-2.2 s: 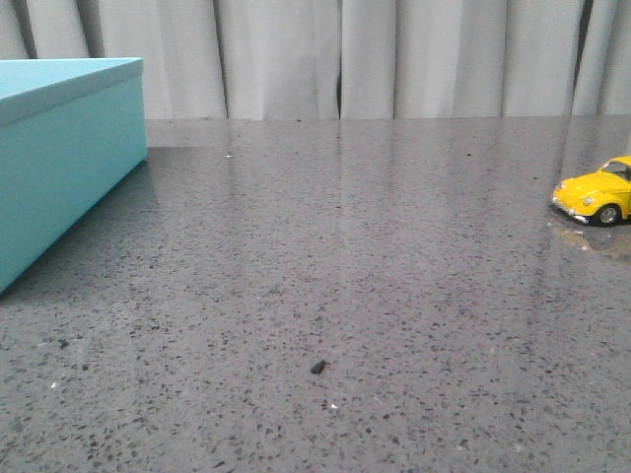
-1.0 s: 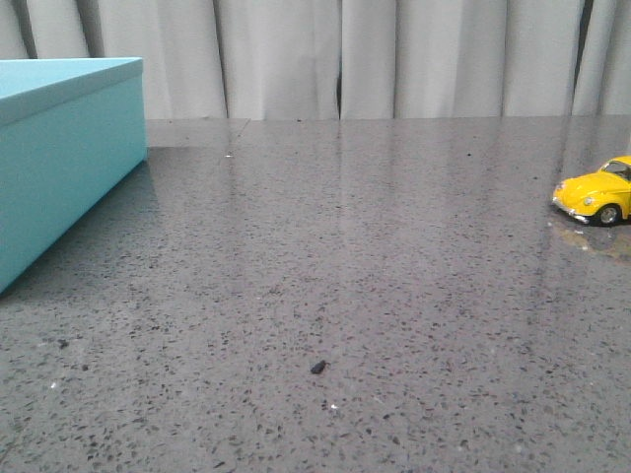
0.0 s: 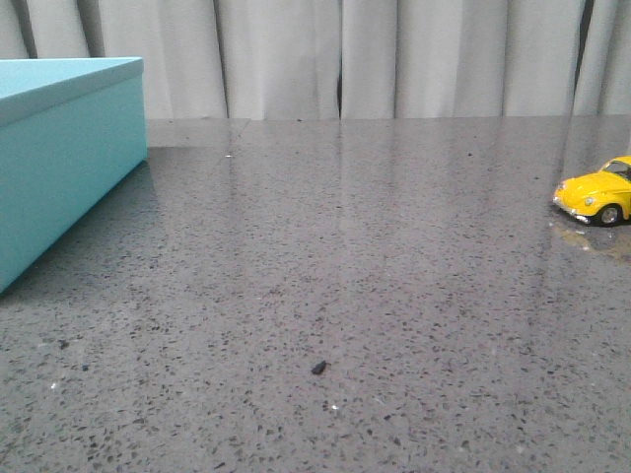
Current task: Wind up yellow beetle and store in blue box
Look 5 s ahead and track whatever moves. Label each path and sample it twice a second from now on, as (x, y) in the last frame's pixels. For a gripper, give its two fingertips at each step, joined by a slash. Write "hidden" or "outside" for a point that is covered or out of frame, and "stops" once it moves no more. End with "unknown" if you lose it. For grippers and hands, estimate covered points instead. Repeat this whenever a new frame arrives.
yellow toy beetle car: (599, 194) (599, 194) (599, 194) (599, 194) (599, 194) (599, 194) (599, 194) (598, 193) (606, 191) (611, 190) (516, 193)

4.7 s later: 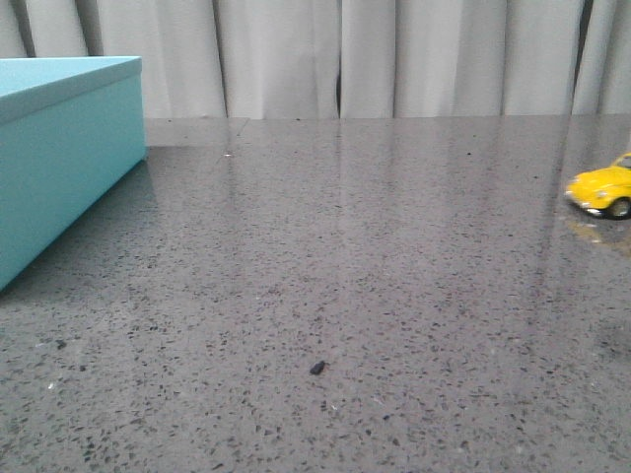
yellow toy beetle car: (604, 189) (457, 196) (324, 203) (289, 206) (287, 206) (287, 206) (287, 206) (287, 206) (287, 206) (287, 208) hidden
left gripper: outside outside outside outside outside outside (258, 166)/(246, 154) (278, 189)/(266, 174) (286, 218)/(274, 198) (282, 223)/(273, 204) outside

